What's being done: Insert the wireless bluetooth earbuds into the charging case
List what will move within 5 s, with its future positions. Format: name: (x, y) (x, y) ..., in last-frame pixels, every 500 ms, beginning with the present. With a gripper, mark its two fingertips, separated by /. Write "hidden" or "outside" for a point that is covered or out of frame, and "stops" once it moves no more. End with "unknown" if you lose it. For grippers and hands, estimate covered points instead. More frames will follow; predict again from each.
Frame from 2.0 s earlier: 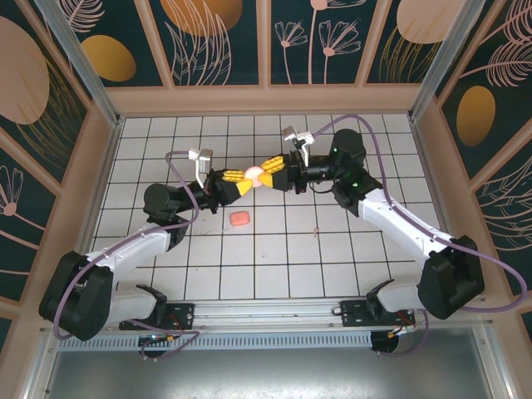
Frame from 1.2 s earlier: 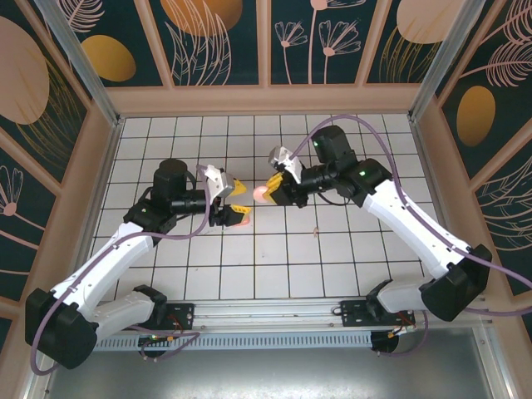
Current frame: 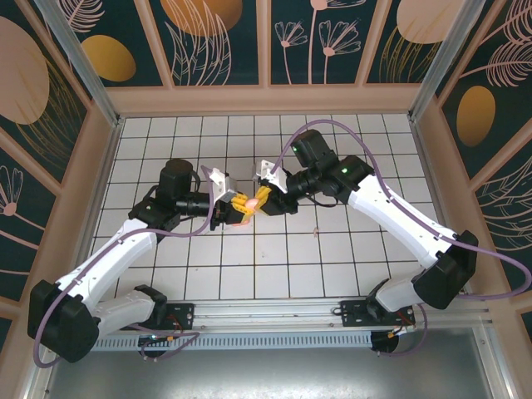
round pink charging case: (253, 205) (256, 202) (255, 201) (254, 198) (254, 197) (254, 196) (254, 195) (257, 192) (258, 187) stops
pink earbud: (316, 232) (316, 232) (316, 232) (316, 232) (316, 232) (315, 231) (315, 231) hidden (269, 180) (266, 180) (262, 180)
robot's left gripper: (252, 206)/(253, 210) (254, 205)/(254, 209) (253, 206)/(254, 209) (252, 202)/(253, 205) (252, 202)/(253, 205) (252, 201)/(253, 205) (251, 198)/(253, 201) (257, 194)/(259, 198) (257, 190)/(259, 193) stops
robot's right gripper: (257, 208)/(257, 202) (263, 193)/(265, 184) (291, 178)/(298, 171) (312, 214)/(322, 216) (312, 226)/(320, 227) (315, 229)/(320, 229) (312, 218)/(315, 218) (285, 171)/(288, 171) (273, 176)/(275, 174) (267, 176)/(269, 174) (264, 177)/(265, 175)

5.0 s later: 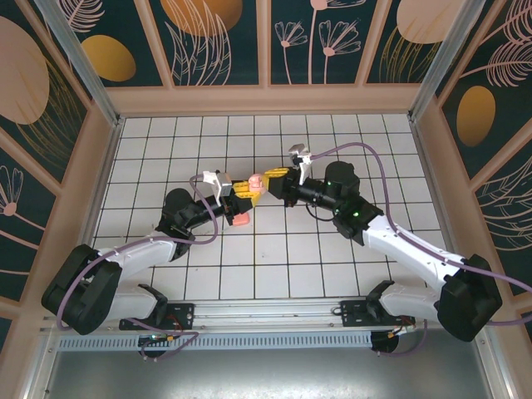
robot's right gripper: (264, 177)/(265, 176) (263, 179)/(264, 177) (261, 185)/(266, 179) (278, 174)/(286, 165) (267, 179)/(275, 171) (264, 179)/(271, 172) (265, 179)/(273, 171) (260, 178)/(268, 170) (260, 184)/(269, 177) (263, 182)/(273, 174) (283, 160)/(295, 159)

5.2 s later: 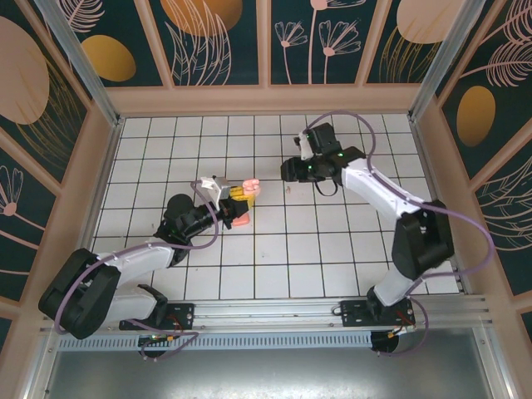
pink earbud: (288, 190) (288, 190) (288, 190) hidden hidden hidden (290, 193) (292, 194) hidden hidden (261, 180)
robot's right gripper: (284, 173)/(297, 173) (276, 180)/(287, 178) (276, 187)/(287, 184) (282, 194)/(293, 192) (287, 189)/(299, 187) (283, 190)/(292, 186) (285, 191)/(291, 188) (289, 194)/(293, 192) (293, 182)/(297, 182) (278, 175)/(282, 172) (261, 177)/(263, 174)

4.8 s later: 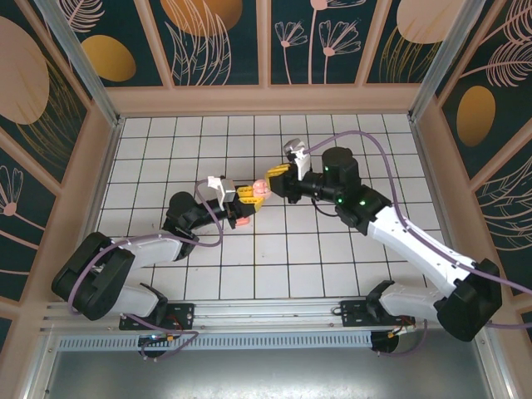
pink earbud: (265, 179) (257, 182) (254, 184) (254, 184) (254, 184) (255, 184) (257, 187) hidden hidden hidden hidden
robot's right gripper: (266, 177)/(269, 174) (259, 181)/(261, 177) (257, 185)/(259, 181) (255, 187)/(259, 181) (254, 189)/(260, 179) (266, 175)/(275, 161) (261, 183)/(267, 174) (262, 188)/(264, 179) (278, 184)/(283, 174) (268, 191)/(271, 179) (266, 189)/(267, 182)

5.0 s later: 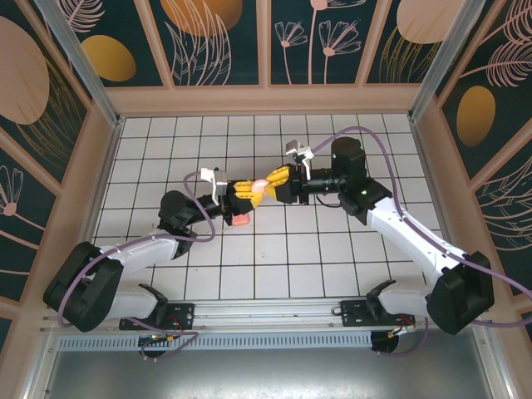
round pink charging case: (260, 188) (258, 185) (258, 186) (270, 189) (281, 201) (274, 204) (269, 217) (271, 217) stops
robot's left gripper: (261, 189)/(261, 193) (260, 188)/(260, 191) (260, 189)/(261, 192) (251, 173)/(260, 190) (219, 172)/(244, 178) (207, 189)/(231, 185) (203, 192)/(226, 186) (203, 193)/(226, 187) (193, 186)/(218, 181) (137, 178)/(167, 167) (135, 192)/(166, 184)
robot's right gripper: (266, 189)/(267, 182) (264, 186)/(265, 180) (262, 188)/(262, 183) (277, 184)/(278, 181) (282, 199)/(284, 198) (274, 201)/(277, 202) (268, 214)/(271, 214) (269, 214)/(275, 215) (274, 210)/(286, 211) (332, 173)/(358, 180) (361, 182)/(389, 191)

